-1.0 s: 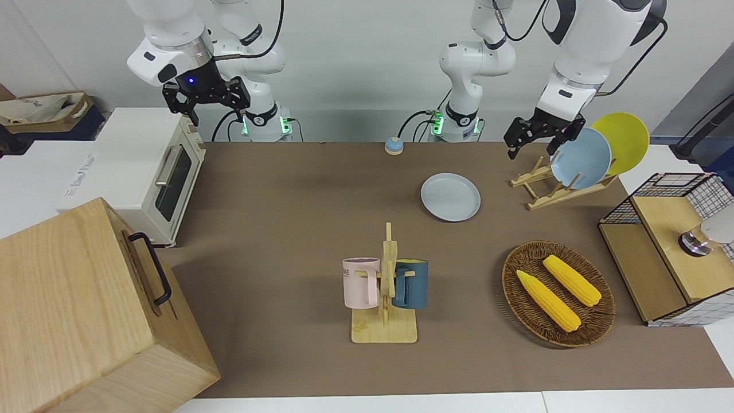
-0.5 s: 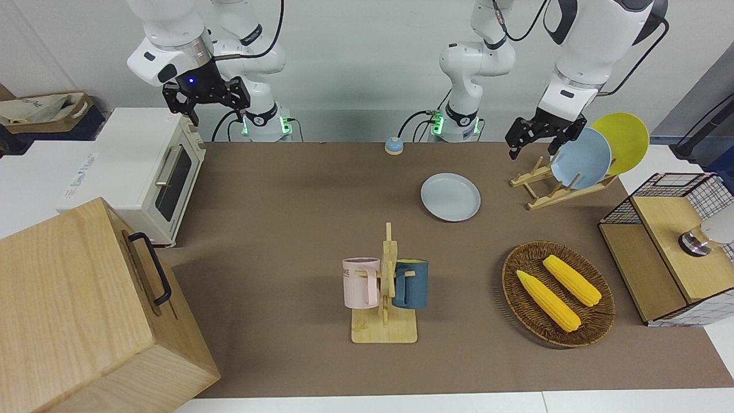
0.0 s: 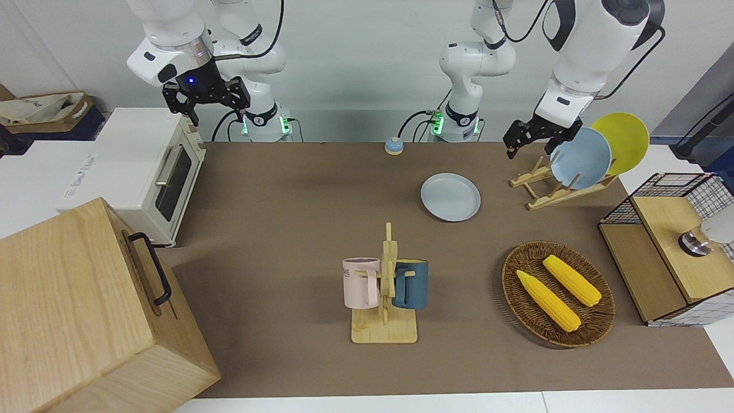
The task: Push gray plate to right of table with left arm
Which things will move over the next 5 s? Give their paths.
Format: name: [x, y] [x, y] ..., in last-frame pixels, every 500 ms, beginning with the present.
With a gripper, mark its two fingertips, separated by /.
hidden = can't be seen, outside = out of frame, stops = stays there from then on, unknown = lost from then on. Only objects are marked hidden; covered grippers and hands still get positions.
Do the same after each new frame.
gray plate: [451, 197] [451, 197] [451, 197] [451, 197] [451, 197] [451, 199] [432, 204] [398, 207] [363, 208] [344, 209] [342, 210]
right gripper: [510, 158]/[548, 154] [494, 164]/[528, 161] [479, 178]/[508, 174] [468, 194]/[495, 191] [473, 201]/[482, 198] [475, 200]/[478, 198] [454, 200]/[457, 198] [420, 200]/[423, 198] [384, 200]/[388, 198] [366, 200]/[370, 199] [363, 202]/[370, 199]

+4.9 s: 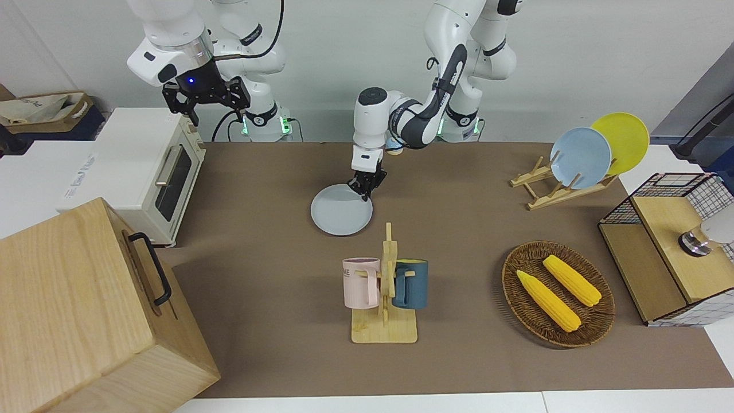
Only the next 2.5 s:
right gripper: [364, 201]/[367, 200] [360, 204]/[377, 196] [391, 205]/[419, 199] [435, 197]/[470, 192] [478, 172]/[517, 169] [513, 153]/[554, 151]

